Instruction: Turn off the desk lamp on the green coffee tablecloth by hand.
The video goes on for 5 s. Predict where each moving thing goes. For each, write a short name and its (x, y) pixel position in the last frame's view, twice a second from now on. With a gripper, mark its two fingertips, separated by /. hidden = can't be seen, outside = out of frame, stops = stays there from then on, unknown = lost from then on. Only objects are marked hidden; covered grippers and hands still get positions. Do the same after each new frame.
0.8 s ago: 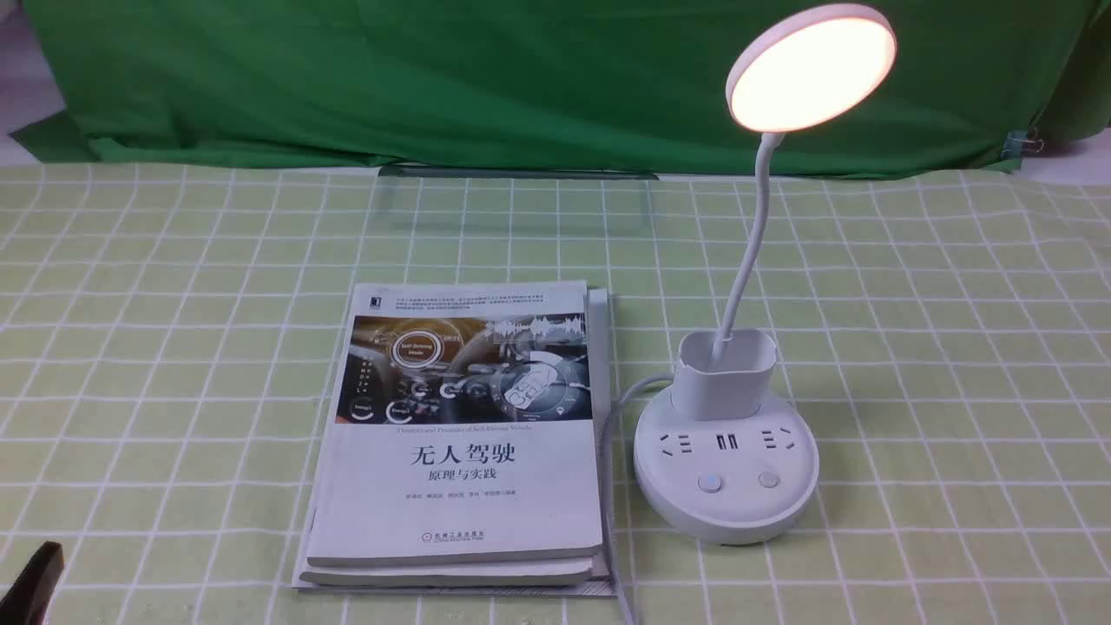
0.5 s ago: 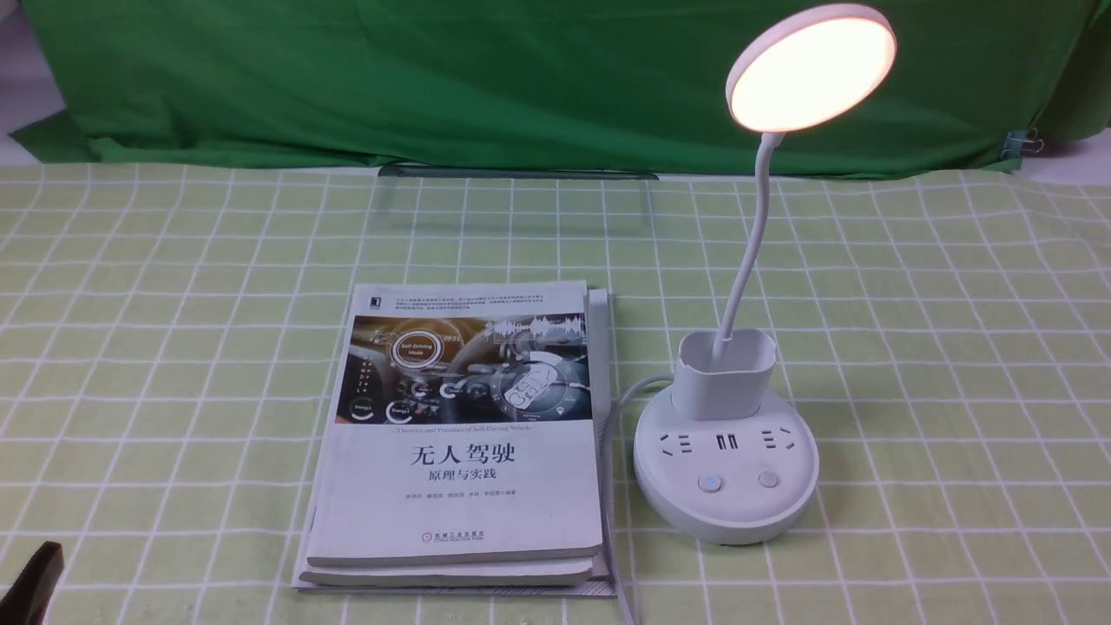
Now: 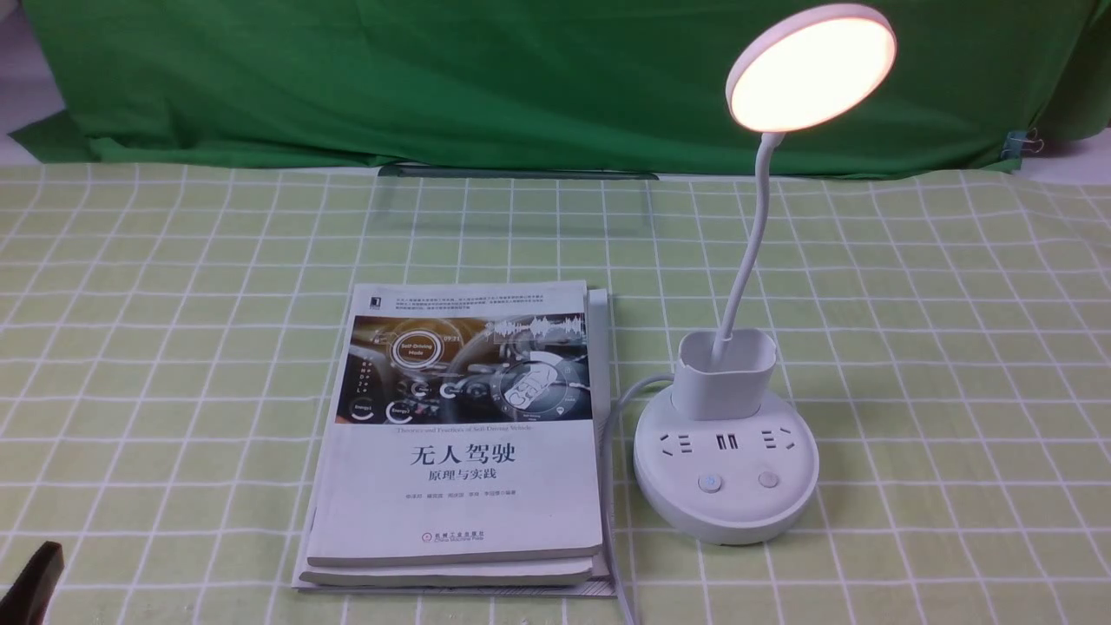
robot's right gripper: outside outside outside outside (879, 462)/(885, 460) (766, 457)/(771, 455) (763, 475)/(768, 473) (763, 468)/(768, 466) (770, 454)/(776, 452) (765, 463)/(771, 461) (784, 444)/(790, 442)

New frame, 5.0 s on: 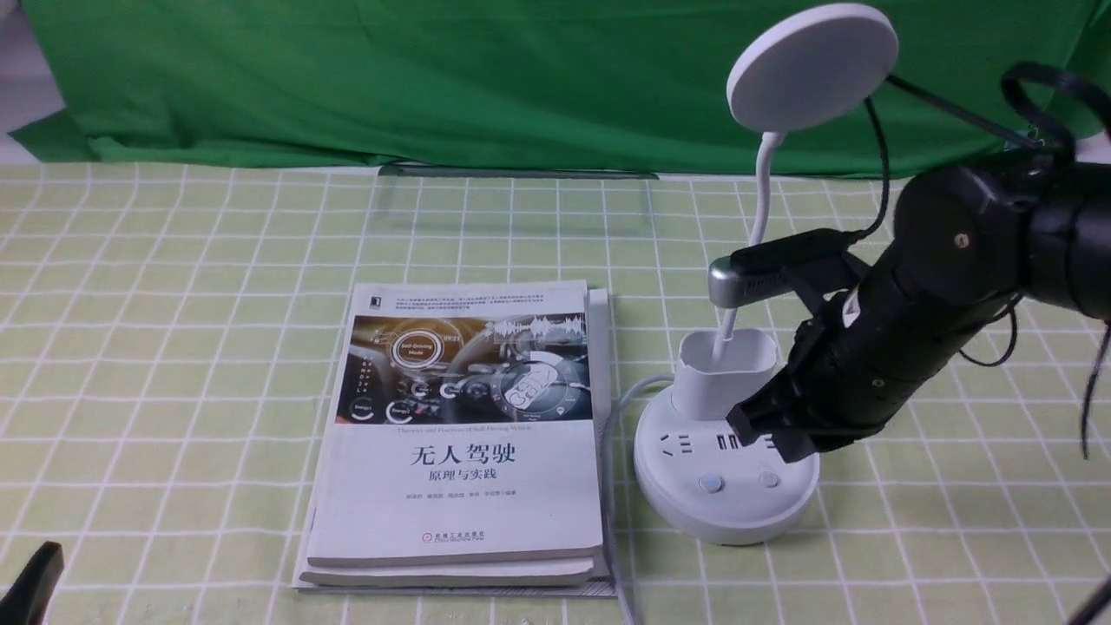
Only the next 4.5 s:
robot's right gripper: (784, 444)/(790, 442) (922, 523)/(929, 520) (930, 447)/(936, 445) outside outside outside outside outside stops

